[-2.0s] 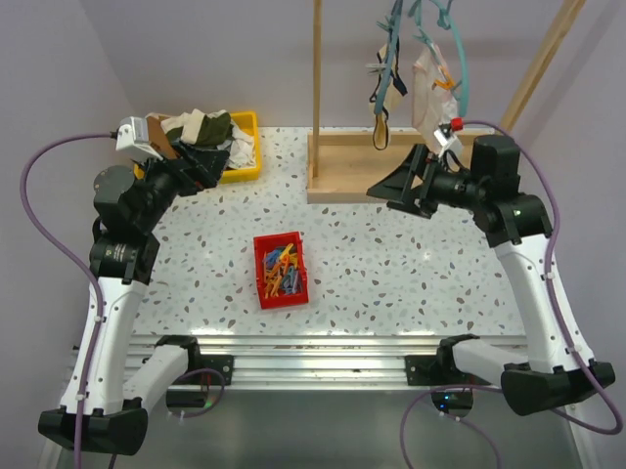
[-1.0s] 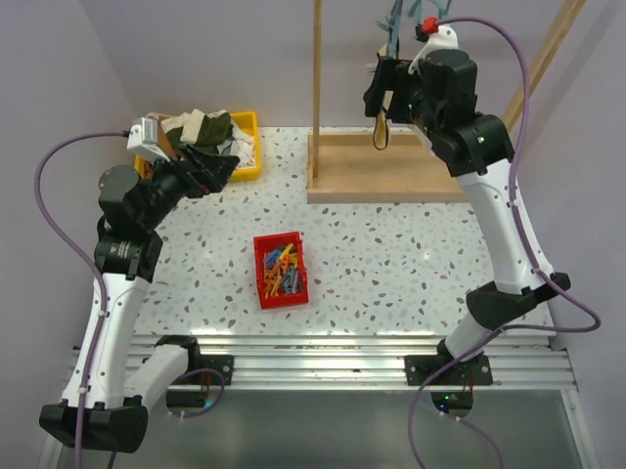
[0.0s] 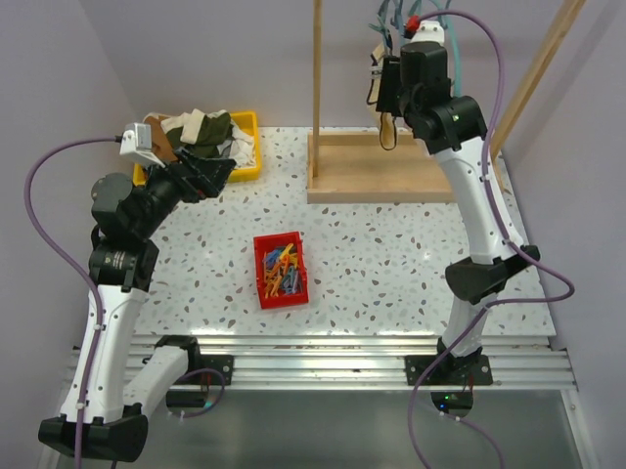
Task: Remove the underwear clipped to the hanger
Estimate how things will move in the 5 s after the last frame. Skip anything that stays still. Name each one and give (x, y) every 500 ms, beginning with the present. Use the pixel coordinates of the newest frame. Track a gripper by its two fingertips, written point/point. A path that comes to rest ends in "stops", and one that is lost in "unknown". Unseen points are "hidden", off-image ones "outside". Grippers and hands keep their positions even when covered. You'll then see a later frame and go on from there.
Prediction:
blue-gray hanger: (395, 47) (394, 47) (389, 45) (385, 43) (384, 39) (392, 71) (390, 145) (382, 165) (378, 166) (378, 167) (387, 165)
beige underwear with black trim: (384, 95) (382, 92) (377, 92) (373, 86) (364, 77) (374, 114) (381, 198) (367, 212) stops
gray clothespin: (380, 71) (382, 68) (377, 64) (373, 60) (370, 55) (381, 93) (385, 177) (378, 197) (375, 199) (376, 199) (380, 201)
teal clothespin: (379, 28) (375, 27) (371, 24) (362, 18) (355, 8) (359, 45) (358, 139) (344, 156) (340, 158) (340, 158) (353, 156)
robot's left gripper: (206, 163)/(232, 160) (205, 163)/(232, 159) (223, 169)/(245, 168) (230, 169)/(251, 171) (233, 169)/(253, 171) (247, 168)/(265, 177) (270, 172)/(280, 183) (336, 207)/(341, 202) (355, 215)/(363, 199) (372, 212)/(378, 197) (380, 208)/(380, 207)
robot's right gripper: (386, 94)/(411, 96) (397, 91)/(404, 91) (386, 81)/(392, 81) (384, 79)/(389, 80) (383, 77)/(389, 77) (402, 106)/(408, 105) (411, 198)/(416, 197) (402, 219)/(406, 218) (401, 219)/(406, 218) (402, 219)/(406, 218) (408, 217)/(412, 216)

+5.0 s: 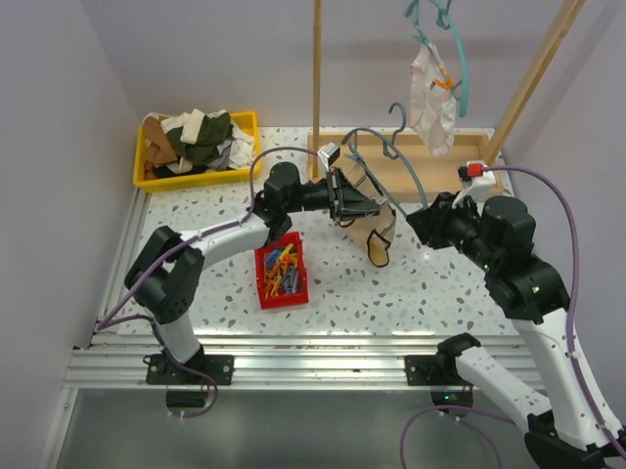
blue-gray hanger: (388, 165) (393, 164) (388, 167) (380, 175) (369, 188) (371, 192) (371, 189) (382, 182) (386, 176) (387, 172) (385, 177)
beige underwear with black trim: (368, 212) (366, 206) (363, 207) (358, 212) (351, 221) (348, 224) (348, 223) (351, 222) (355, 218) stops
gray clothespin: (380, 201) (326, 215) (288, 261) (272, 277) stops
teal clothespin: (354, 156) (359, 154) (354, 159) (345, 168) (333, 186) (334, 192) (334, 190) (350, 183) (354, 177) (355, 174) (354, 180)
robot's left gripper: (379, 209)/(380, 208) (324, 219)/(326, 219) (277, 260)/(290, 261) (282, 218)/(307, 214) (317, 197)/(328, 180) (326, 194)/(336, 175) (332, 199)/(343, 179) (331, 207)/(342, 187) (335, 206)/(344, 186) (339, 192)/(347, 172) (338, 200)/(345, 183)
robot's right gripper: (409, 216)/(414, 215) (412, 215)/(417, 215) (408, 217)/(413, 216) (407, 224)/(412, 223) (403, 240)/(407, 238) (405, 241)/(409, 239) (404, 238)/(409, 236) (414, 231)/(419, 229) (416, 225)/(421, 223) stops

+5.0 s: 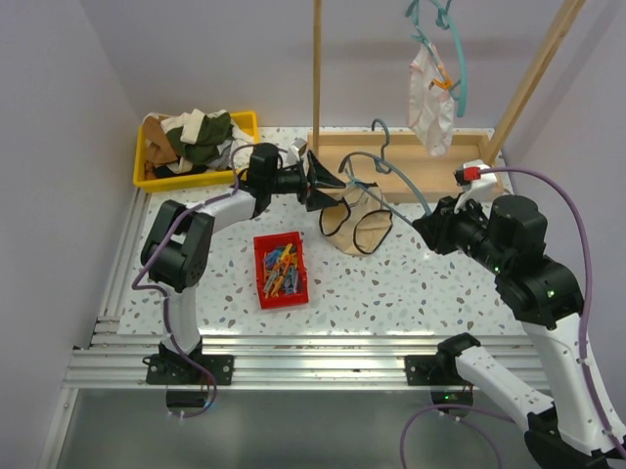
teal clothespin: (354, 181) (358, 182) (359, 180) (351, 185) (342, 189) (345, 186) (350, 188) (346, 197) (343, 196) (352, 194) (354, 192)
robot's left gripper: (338, 202)/(345, 186) (341, 210)/(344, 200) (339, 190)/(343, 168) (345, 194)/(347, 168) (350, 196)/(352, 170) (352, 187)/(352, 182) (356, 193)/(356, 188) (352, 202)/(354, 194) (353, 203)/(354, 187) (351, 202)/(350, 189) (351, 197)/(350, 194)
robot's right gripper: (416, 221)/(421, 219) (420, 213)/(426, 212) (422, 212)/(427, 211) (417, 215)/(422, 213) (410, 219)/(415, 217) (412, 216)/(417, 213) (421, 209)/(427, 207) (414, 214)/(419, 213) (410, 214)/(415, 212) (418, 214)/(423, 212) (419, 216)/(425, 214)

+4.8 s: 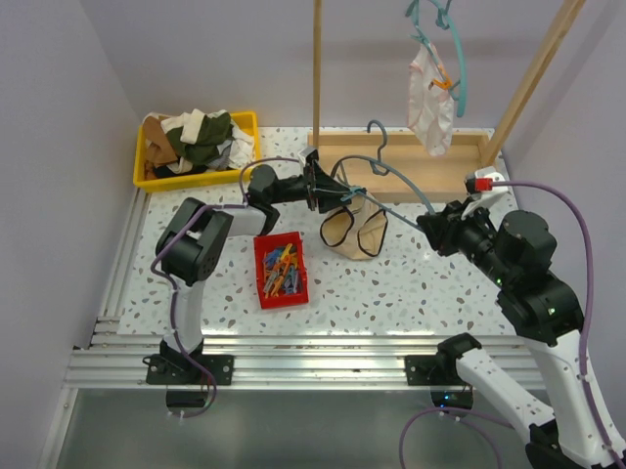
blue-gray hanger: (381, 180) (393, 177) (395, 178) (390, 111) (389, 47) (384, 35) (388, 35) (388, 40) (395, 35) (391, 33) (389, 34)
teal clothespin: (353, 193) (355, 190) (328, 196) (308, 219) (287, 244) (279, 252) (279, 255) (274, 264) stops
robot's left gripper: (351, 200)/(350, 191) (350, 196)/(350, 195) (327, 205)/(327, 204) (304, 228)/(305, 228) (285, 248)/(285, 248) (276, 259)/(276, 259) (274, 262)/(274, 262) (259, 262)/(286, 262) (292, 212)/(319, 218) (332, 219)/(354, 237) (338, 228)/(351, 244)
robot's right gripper: (419, 216)/(424, 214) (424, 214)/(430, 212) (427, 213)/(432, 212) (415, 157)/(421, 157) (408, 92)/(414, 92) (404, 64)/(410, 65) (392, 79)/(411, 81) (388, 151)/(428, 149) (385, 213)/(421, 212) (403, 230)/(441, 236) (405, 231)/(443, 237)

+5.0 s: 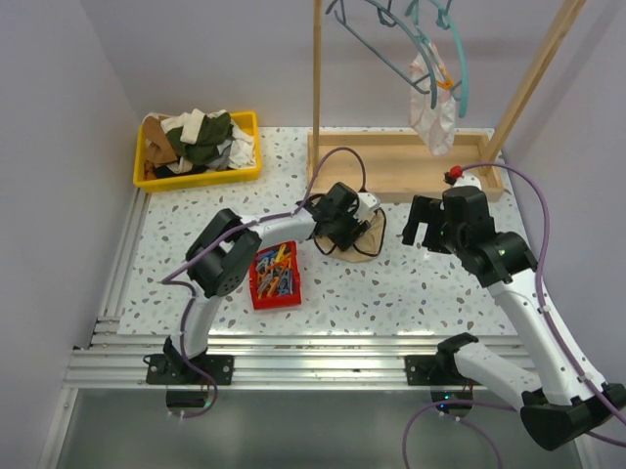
beige underwear with black trim: (351, 231) (316, 202) (243, 132) (238, 141) stops
robot's left gripper: (338, 228)/(351, 244) (328, 220)/(329, 220) (224, 126)/(224, 126) (233, 151)/(233, 151) (226, 156)/(246, 151) (229, 115)/(254, 106) (242, 128)/(259, 127) (243, 164)/(259, 168) (243, 176)/(260, 179) (246, 181)/(262, 183) (247, 182)/(262, 184)
robot's right gripper: (405, 231)/(443, 237) (404, 232)/(442, 237) (397, 231)/(433, 237) (384, 219)/(420, 224) (369, 201)/(403, 205) (386, 188)/(422, 186) (434, 130)/(482, 131) (451, 58)/(497, 67) (449, 74)/(483, 81) (450, 86)/(476, 90) (443, 88)/(465, 91)

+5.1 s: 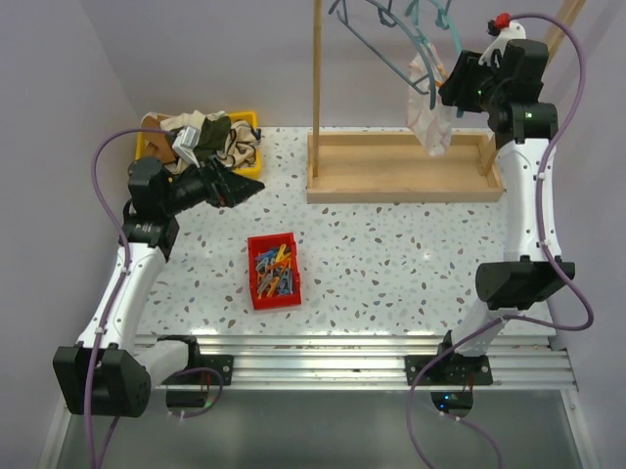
teal hanger: (440, 44) (456, 37) (470, 35) (475, 119) (401, 201) (390, 210) (389, 215) (400, 211) (405, 200) stops
pale pink underwear: (429, 100) (434, 91) (444, 93) (455, 182) (407, 256) (395, 264) (398, 268) (403, 267) (410, 259) stops
orange clothespin: (440, 82) (454, 68) (472, 62) (471, 158) (416, 236) (409, 248) (411, 252) (418, 248) (424, 240) stops
teal clothespin: (421, 38) (432, 22) (447, 21) (450, 116) (375, 208) (360, 221) (361, 226) (377, 222) (384, 210) stops
robot's left gripper: (247, 182)/(262, 184) (247, 185)/(263, 186) (249, 184)/(264, 184) (247, 177)/(263, 174) (302, 220)/(319, 214) (338, 225)/(355, 211) (347, 230)/(365, 212) (356, 237)/(373, 220) (355, 241)/(370, 222) (365, 225)/(378, 205) (363, 234)/(375, 217)
robot's right gripper: (441, 89)/(461, 91) (455, 80)/(460, 81) (470, 75)/(475, 76) (470, 165)/(475, 166) (415, 248)/(419, 248) (410, 260)/(413, 259) (412, 263)/(415, 263) (420, 259)/(424, 259) (425, 251)/(429, 251) stops

